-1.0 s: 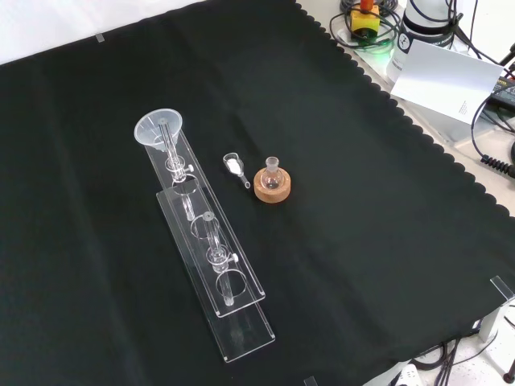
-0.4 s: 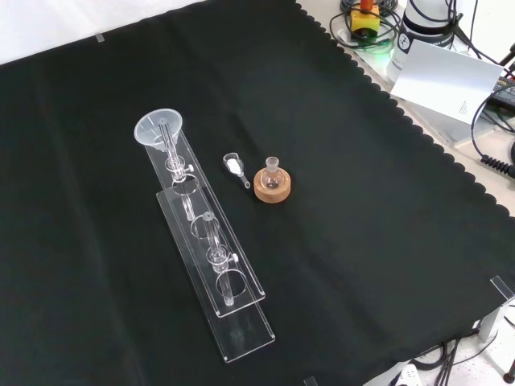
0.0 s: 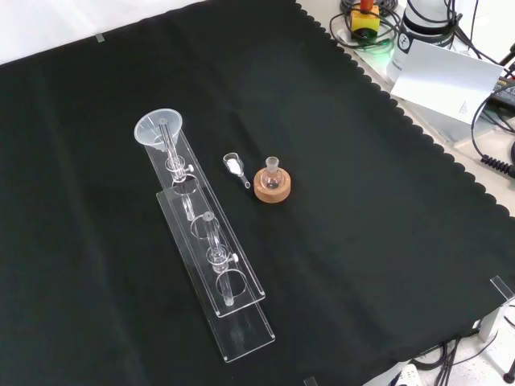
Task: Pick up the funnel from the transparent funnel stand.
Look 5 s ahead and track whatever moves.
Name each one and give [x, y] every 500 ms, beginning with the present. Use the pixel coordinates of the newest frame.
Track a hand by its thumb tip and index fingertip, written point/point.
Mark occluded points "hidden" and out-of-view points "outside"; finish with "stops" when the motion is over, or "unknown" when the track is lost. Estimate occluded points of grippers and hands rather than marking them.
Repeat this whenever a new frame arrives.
white five-fingered robot hand: outside outside outside [192, 30]/[125, 12] [190, 65]/[112, 54] [207, 81]/[126, 82] [215, 93]/[133, 100] [212, 106]/[132, 115] [209, 117]/[131, 129] [209, 123]/[132, 139] [209, 124]/[132, 140]

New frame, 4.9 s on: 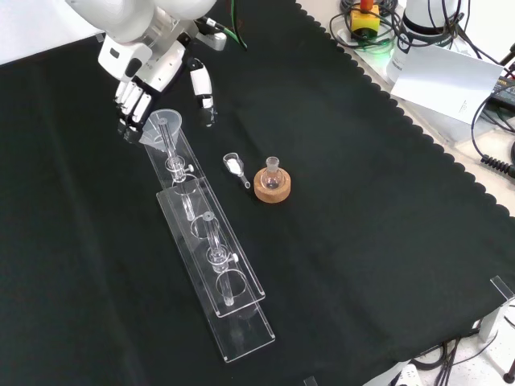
translucent plastic funnel: [162, 133] [161, 133] [162, 133] [163, 132] [164, 132] [166, 132] [167, 132] [167, 132] [167, 132] [169, 127] [170, 120]

